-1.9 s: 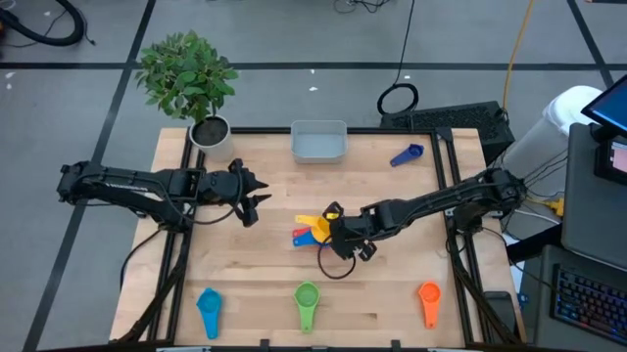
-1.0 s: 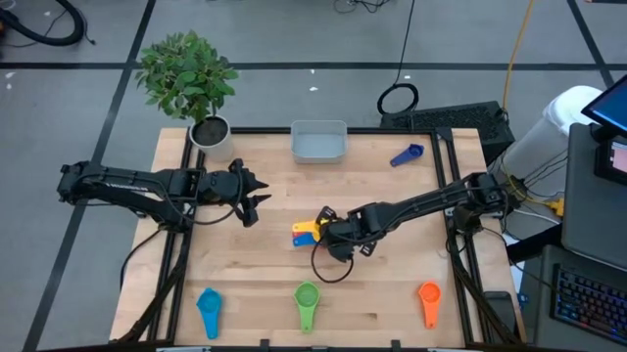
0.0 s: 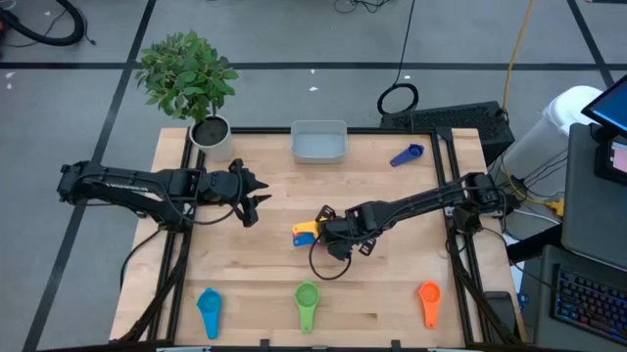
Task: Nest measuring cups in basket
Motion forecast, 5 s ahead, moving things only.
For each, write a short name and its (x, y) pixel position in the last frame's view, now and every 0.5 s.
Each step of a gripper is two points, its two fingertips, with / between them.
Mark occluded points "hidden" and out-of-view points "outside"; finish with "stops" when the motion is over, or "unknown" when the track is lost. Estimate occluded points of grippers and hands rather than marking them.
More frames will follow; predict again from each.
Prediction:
robot's left gripper: (269, 186)/(272, 196) (269, 186)/(272, 196) (269, 186)/(272, 196) (269, 187)/(272, 196) (269, 191)/(272, 201) (269, 191)/(272, 200) (270, 193)/(272, 202) (282, 226)/(282, 236) (284, 229)/(283, 244) (298, 226)/(296, 250) (302, 222)/(300, 245)
robot's right gripper: (337, 233)/(335, 231) (336, 234)/(332, 232) (335, 237)/(328, 232) (335, 239)/(329, 233) (331, 233)/(331, 233) (334, 236)/(334, 236) (326, 219)/(326, 219) (341, 221)/(341, 221) (345, 218)/(344, 208) (354, 205)/(354, 191) (361, 211)/(363, 197)

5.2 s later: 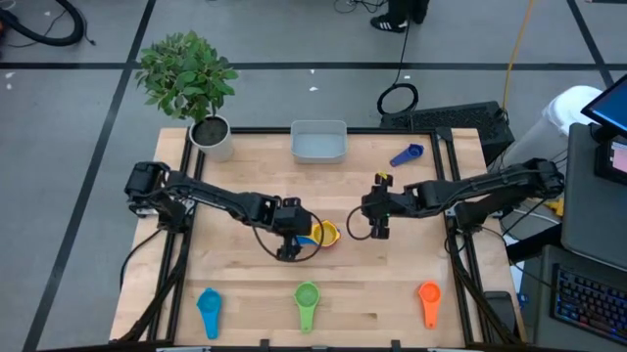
robot's left gripper: (304, 223)/(302, 247) (303, 224)/(302, 247) (307, 223)/(305, 247) (306, 227)/(306, 241) (306, 229)/(306, 240) (306, 222)/(305, 240) (295, 236)/(292, 253) (287, 251)/(285, 269) (282, 264)/(282, 277) (279, 265)/(278, 282) (286, 277)/(283, 296)
robot's right gripper: (361, 212)/(362, 199) (359, 214)/(360, 200) (359, 214)/(360, 200) (359, 214)/(360, 200) (359, 214)/(360, 200) (359, 214)/(360, 200) (347, 242)/(343, 227) (346, 272)/(338, 258) (333, 289)/(323, 277) (325, 306)/(315, 294) (321, 308)/(312, 295)

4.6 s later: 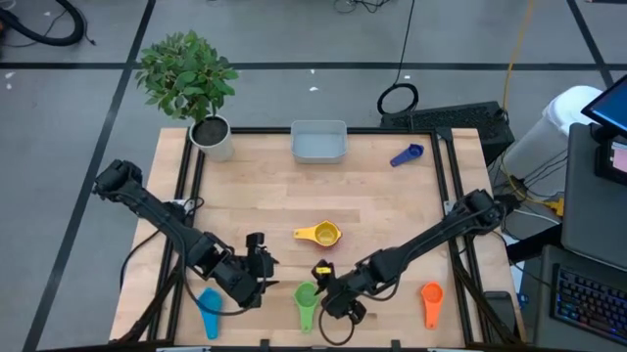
green measuring cup: (307, 304) (307, 304) (307, 304) (307, 304) (306, 304) (302, 298) (303, 286) (306, 281) stops
robot's left gripper: (280, 263)/(279, 282) (288, 280)/(286, 298) (291, 298)/(289, 309) (298, 297)/(298, 298) (300, 298)/(300, 298) (305, 284)/(305, 284) (308, 272)/(308, 272) (311, 279)/(311, 280) (297, 286)/(295, 296) (291, 286)/(289, 301) (291, 289)/(290, 299)
robot's right gripper: (324, 307)/(315, 294) (323, 307)/(314, 294) (322, 299)/(314, 287) (324, 290)/(317, 276) (325, 284)/(319, 271) (325, 287)/(319, 274) (326, 292)/(321, 278) (329, 291)/(323, 277) (322, 289)/(316, 277) (317, 290)/(310, 278) (317, 284)/(310, 273)

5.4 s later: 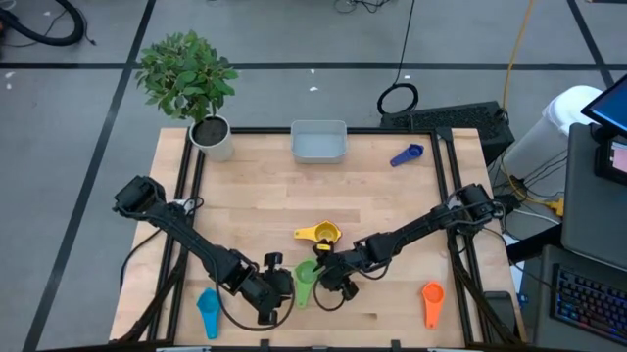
green measuring cup: (305, 282) (307, 277) (308, 269) (305, 269) (305, 252) (309, 236) (312, 237) (315, 238) stops
robot's left gripper: (291, 289)/(290, 298) (291, 289)/(290, 298) (291, 289)/(290, 298) (290, 290)/(289, 299) (289, 287)/(288, 297) (285, 279)/(284, 289) stops
robot's right gripper: (320, 282)/(313, 271) (321, 279)/(317, 273) (318, 275)/(318, 275) (313, 285)/(313, 285) (315, 262)/(315, 262) (319, 240)/(319, 240) (323, 244)/(323, 244) (323, 248)/(323, 247) (322, 252)/(321, 244) (329, 237)/(329, 227) (398, 273)/(394, 264)

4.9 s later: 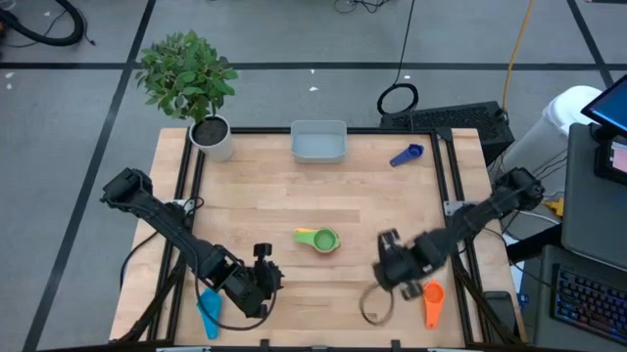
robot's left gripper: (285, 276)/(284, 286) (288, 268)/(288, 278) (239, 287)/(240, 296) (228, 301)/(231, 310) (218, 309)/(224, 316) (217, 311)/(224, 317) (216, 307)/(222, 314) (210, 299)/(217, 305) (208, 302)/(215, 308) stops
robot's right gripper: (388, 268)/(385, 259) (418, 299)/(414, 289) (410, 295)/(406, 286) (407, 288)/(404, 278) (407, 286)/(404, 276) (402, 284)/(399, 275) (399, 287)/(396, 278) stops

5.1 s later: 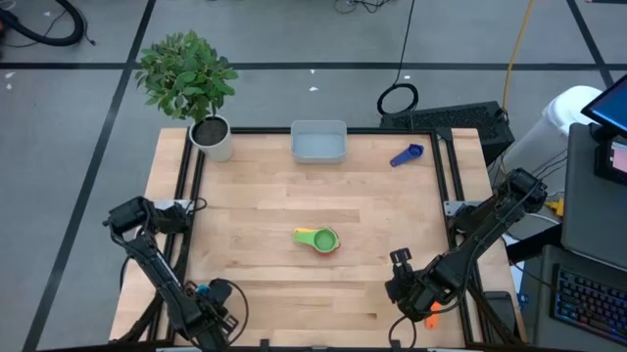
light blue measuring cup: (202, 305) hidden hidden (198, 312) hidden hidden (198, 305) (198, 303) (219, 295) (257, 268) (280, 251)
robot's left gripper: (209, 304)/(216, 311) (216, 309)/(216, 309) (224, 308)/(225, 308) (227, 309)/(234, 318) (211, 294)/(218, 302) (197, 299)/(206, 309) (199, 303)/(208, 313) (205, 307)/(205, 308) (231, 299)/(231, 300) (264, 276)/(263, 277) (293, 242)/(293, 243)
robot's right gripper: (396, 290)/(393, 281) (396, 290)/(393, 281) (396, 291)/(393, 282) (395, 291)/(392, 281) (393, 288)/(390, 279) (393, 288)/(390, 279) (393, 289)/(390, 279) (392, 290)/(389, 280) (385, 280)/(383, 271) (392, 251)/(393, 242) (398, 256)/(401, 247)

